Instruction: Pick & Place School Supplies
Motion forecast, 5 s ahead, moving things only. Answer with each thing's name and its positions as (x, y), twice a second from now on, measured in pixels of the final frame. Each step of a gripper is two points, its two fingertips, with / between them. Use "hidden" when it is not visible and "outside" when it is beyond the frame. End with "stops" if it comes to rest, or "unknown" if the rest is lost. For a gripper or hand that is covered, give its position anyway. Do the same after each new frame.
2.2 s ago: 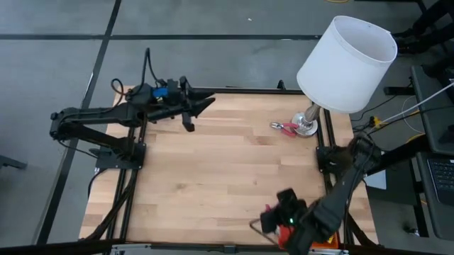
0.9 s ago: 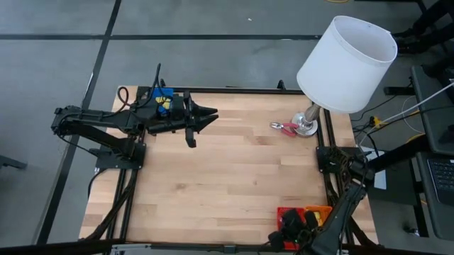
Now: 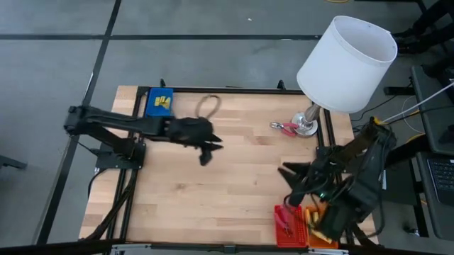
robot's left gripper: (221, 141)/(222, 146) (255, 130)/(255, 136) (252, 121)/(252, 126) (221, 114)/(221, 122) (204, 117)/(205, 127) (201, 127)/(203, 137) (200, 132)/(202, 141) (200, 130)/(202, 140) (199, 130)/(202, 140) (198, 133)/(201, 142) (196, 139)/(198, 148)
robot's right gripper: (278, 169)/(282, 165) (286, 168)/(290, 164) (284, 174)/(288, 170) (279, 152)/(283, 148) (279, 153)/(280, 150) (289, 139)/(289, 136) (284, 129)/(284, 126) (274, 141)/(275, 138) (231, 167)/(233, 164) (224, 154)/(224, 152) (254, 132)/(255, 129)

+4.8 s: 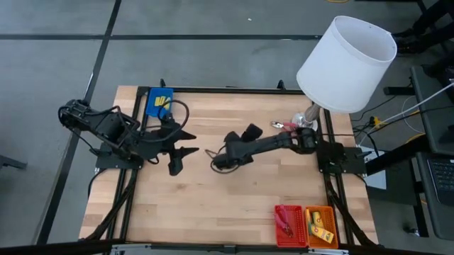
robot's right gripper: (246, 135)/(248, 133) (267, 128)/(268, 126) (281, 129)/(282, 126) (281, 126)/(281, 124) (289, 134)/(291, 129) (288, 132)/(290, 128) (287, 130)/(288, 125) (288, 128)/(289, 123) (288, 127)/(289, 122) (288, 124)/(288, 124) (276, 127)/(276, 127)

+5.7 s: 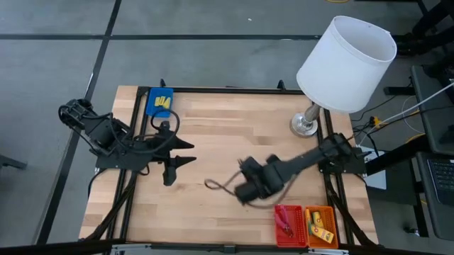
robot's left gripper: (194, 147)/(196, 157) (192, 150)/(193, 160) (192, 149)/(193, 159) (192, 149)/(193, 159) (192, 147)/(193, 158) (174, 135)/(176, 145) (170, 132)/(170, 141) (174, 132)/(174, 139) (176, 133)/(176, 140) (181, 137)/(181, 144) (182, 141)/(181, 147)
robot's right gripper: (252, 173)/(252, 173) (285, 225)/(285, 225) (295, 241)/(295, 241) (294, 233)/(295, 233) (290, 230)/(296, 227) (266, 201)/(273, 195) (264, 182)/(271, 175) (264, 176)/(271, 170) (264, 175)/(271, 171) (262, 174)/(270, 169) (247, 168)/(255, 162)

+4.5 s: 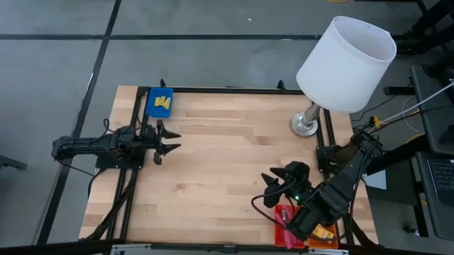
robot's right gripper: (262, 174)/(270, 169) (247, 168)/(255, 162) (206, 156)/(207, 149) (215, 152)/(215, 145) (261, 141)/(262, 135) (273, 148)/(274, 143) (275, 153)/(275, 147) (281, 151)/(281, 146) (286, 149)/(286, 143) (286, 140)/(287, 134) (286, 140)/(287, 134)

